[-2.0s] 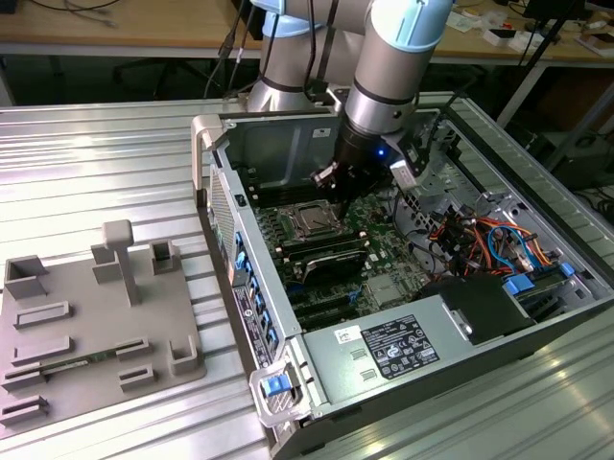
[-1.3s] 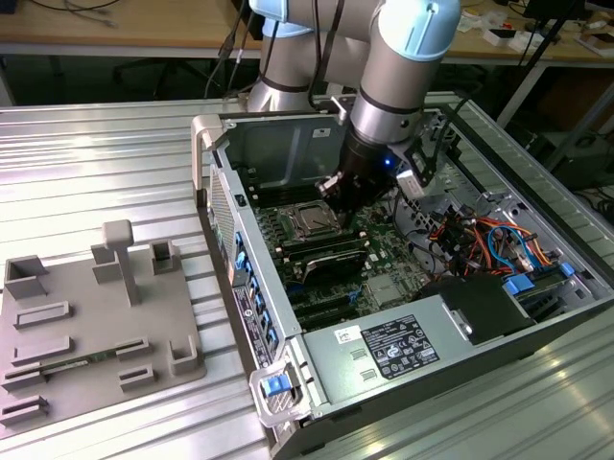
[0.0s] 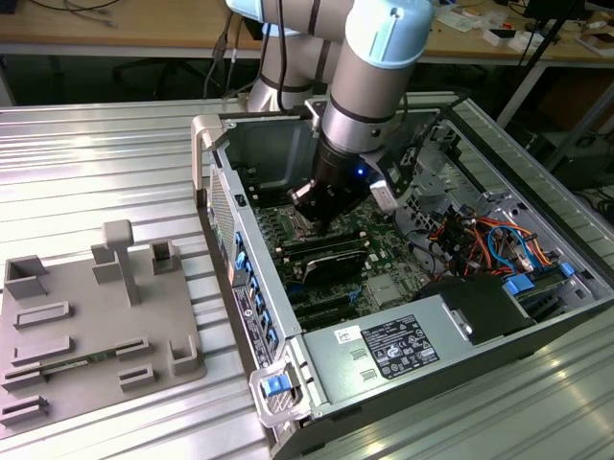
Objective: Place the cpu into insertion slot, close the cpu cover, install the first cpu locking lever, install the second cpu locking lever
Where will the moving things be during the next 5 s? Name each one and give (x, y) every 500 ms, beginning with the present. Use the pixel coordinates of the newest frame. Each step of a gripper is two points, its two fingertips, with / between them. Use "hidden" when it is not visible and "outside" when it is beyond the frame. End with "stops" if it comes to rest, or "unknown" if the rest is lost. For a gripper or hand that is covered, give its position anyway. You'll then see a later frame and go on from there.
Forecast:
gripper: (325, 227)/(325, 227) (317, 231)/(317, 231) (311, 234)/(311, 235) (306, 236)/(306, 236) stops

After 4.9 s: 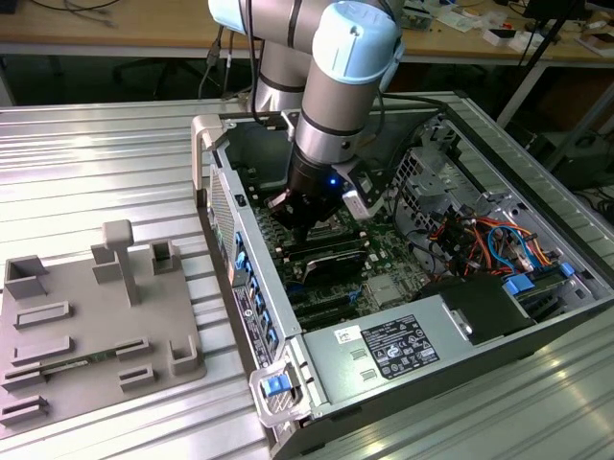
gripper: (302, 234)/(302, 234) (302, 234)/(301, 234) (301, 233)/(301, 233) (301, 233)/(301, 233) (301, 232)/(301, 232) (303, 224)/(303, 224) (305, 217)/(305, 217) (310, 214)/(309, 214) (316, 212)/(315, 212) (321, 210)/(321, 210) (324, 209)/(323, 210)

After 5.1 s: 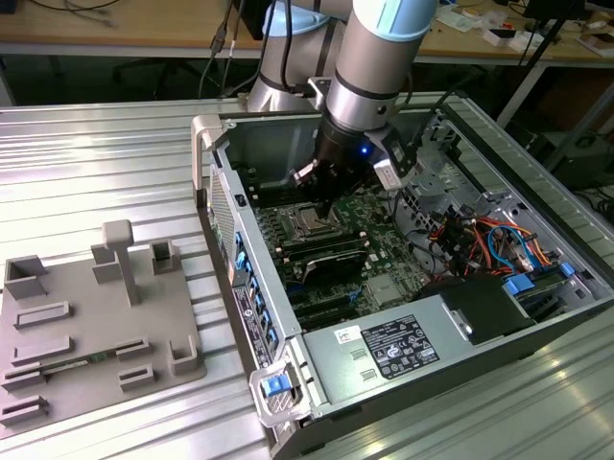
gripper: (324, 210)/(324, 211) (326, 214)/(326, 215) (327, 217)/(327, 217) (323, 221)/(323, 221) (317, 225)/(316, 225) stops

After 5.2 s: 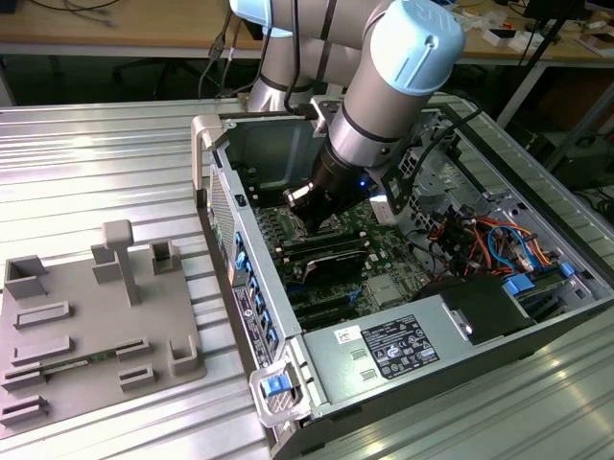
gripper: (313, 224)/(313, 224) (313, 228)/(313, 228) (316, 233)/(315, 233) (313, 234)/(313, 234) (311, 230)/(311, 230) (310, 230)/(310, 230) (309, 231)/(309, 231) stops

